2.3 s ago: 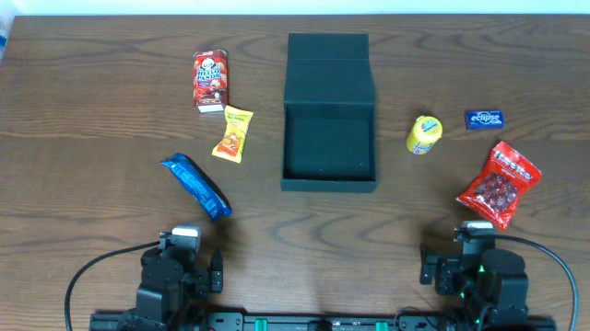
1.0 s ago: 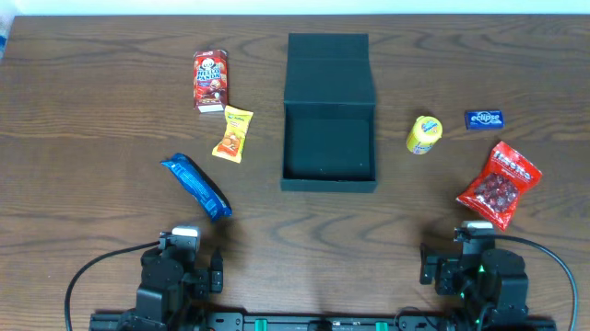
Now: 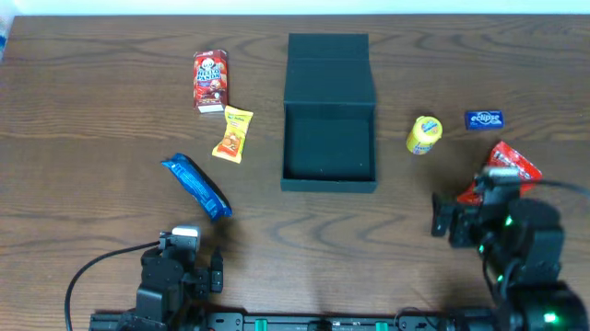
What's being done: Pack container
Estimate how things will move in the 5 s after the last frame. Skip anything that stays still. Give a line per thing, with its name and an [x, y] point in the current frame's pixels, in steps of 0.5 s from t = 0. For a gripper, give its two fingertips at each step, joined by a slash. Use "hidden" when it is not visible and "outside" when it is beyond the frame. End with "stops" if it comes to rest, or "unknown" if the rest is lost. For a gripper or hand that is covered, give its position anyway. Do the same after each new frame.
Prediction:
red candy bag: [500, 185] [500, 185] [500, 185] [500, 185] [500, 185] [499, 185] [498, 185] [496, 184] [494, 183] [497, 190] [480, 188]
right gripper: [437, 199]/[502, 199] [455, 193]/[512, 214] [473, 181]/[525, 217] [483, 168]/[535, 208] [482, 171]/[533, 208] [480, 174]/[529, 207] [479, 176]/[522, 205] [480, 179]/[514, 200] [483, 180]/[507, 195] [486, 189]/[507, 203] [470, 189]/[490, 203]

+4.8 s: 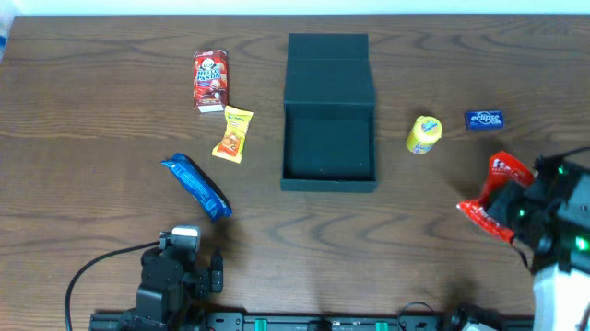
red candy bag: [499, 196] [438, 170] [347, 125] [346, 119] [345, 132] [346, 138] [348, 139] stops
right gripper: [488, 196]/[509, 210] [429, 171]/[448, 184] [338, 127]/[361, 131] [337, 121]/[358, 123] [335, 132]/[357, 133] [332, 135]/[361, 135] [329, 132]/[369, 132] [327, 128]/[377, 128] [336, 146]/[395, 140] [361, 177]/[424, 163] [408, 197]/[471, 194]

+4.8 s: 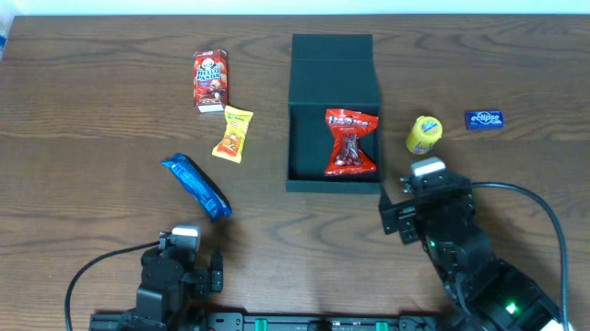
left gripper: [155, 249]/[217, 249] [155, 249]/[217, 249] [155, 249]/[217, 249] [155, 249]/[217, 249] [157, 243]/[219, 244] [160, 201]/[226, 205] [166, 143]/[235, 150] [173, 102]/[237, 108] [177, 76]/[231, 80] [180, 71]/[231, 75] [181, 70]/[230, 74]
right gripper: [383, 193]/[446, 179] [445, 202]/[507, 215] [444, 214]/[505, 227] [443, 219]/[504, 232] stops

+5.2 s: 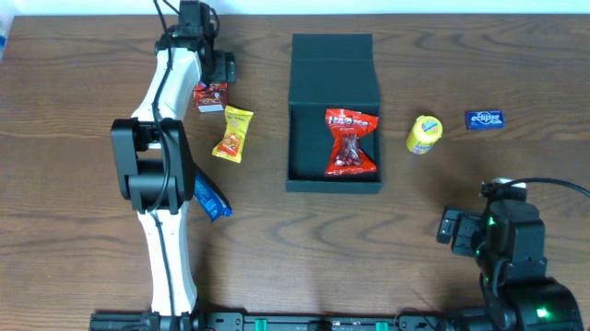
red Hello Panda box: [210, 81] [211, 81] [212, 81] [214, 83] [218, 84] [232, 64] [297, 103] [313, 120] [313, 127] [308, 143] [299, 151]
left gripper: [182, 71]/[230, 74] [187, 74]/[230, 77] [193, 78]/[230, 79] [196, 80]/[231, 80] [201, 80]/[235, 81] [212, 62]/[251, 65] [278, 99]/[318, 108] [294, 120]/[333, 127] [294, 130]/[331, 136] [290, 141]/[326, 146] [281, 145]/[320, 152]

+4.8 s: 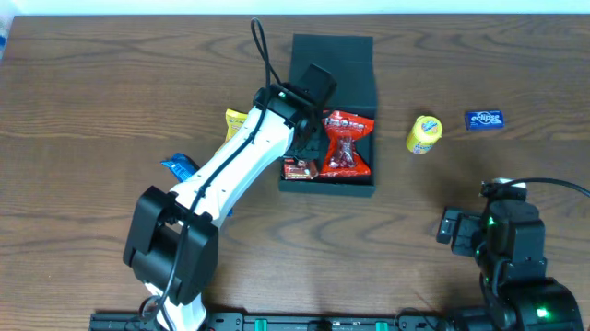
left gripper: [284, 144]/[319, 150] [277, 147]/[322, 155] [275, 116]/[331, 131] [211, 165]/[268, 161] [175, 196]/[231, 177] [179, 200]/[231, 174] [183, 202]/[230, 173] [187, 199]/[226, 176] [190, 197]/[221, 180] stops

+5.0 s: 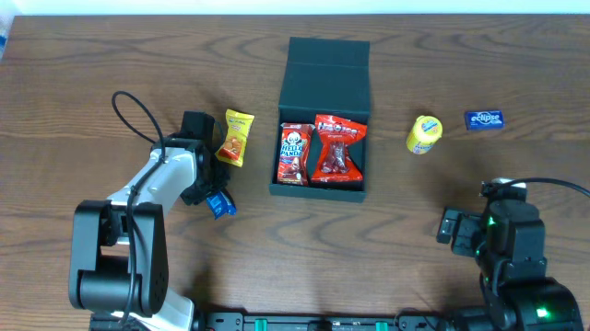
blue cookie pack: [203, 185] [203, 192] [218, 171] [274, 154] [306, 148] [313, 150] [315, 153] stops
left gripper: [193, 195]/[219, 181] [192, 201]/[219, 188] [205, 177]/[233, 168] [261, 151]/[290, 151] [293, 141]/[321, 146] [300, 145]/[328, 149] [301, 149]/[331, 152] [296, 149]/[338, 153] [288, 133]/[342, 140] [278, 112]/[335, 128] [275, 108]/[330, 133]

